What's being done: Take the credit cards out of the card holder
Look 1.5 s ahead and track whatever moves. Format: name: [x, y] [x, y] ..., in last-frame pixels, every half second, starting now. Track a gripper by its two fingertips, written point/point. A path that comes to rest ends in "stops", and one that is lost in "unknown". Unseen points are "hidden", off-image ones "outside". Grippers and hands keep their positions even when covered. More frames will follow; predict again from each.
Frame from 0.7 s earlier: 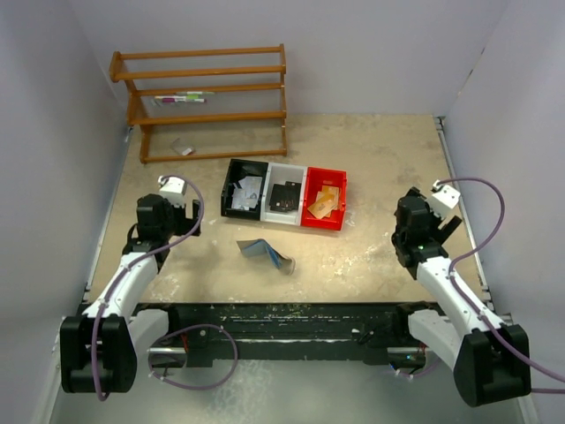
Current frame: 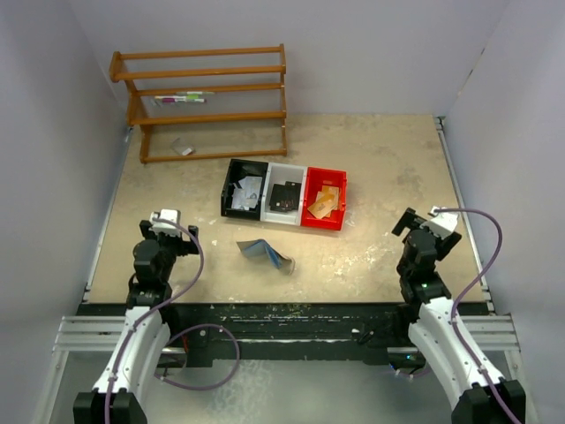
robot's right gripper: [410, 216]/[439, 232] [386, 214]/[417, 219] [392, 217]/[424, 224] [393, 220]/[424, 226]

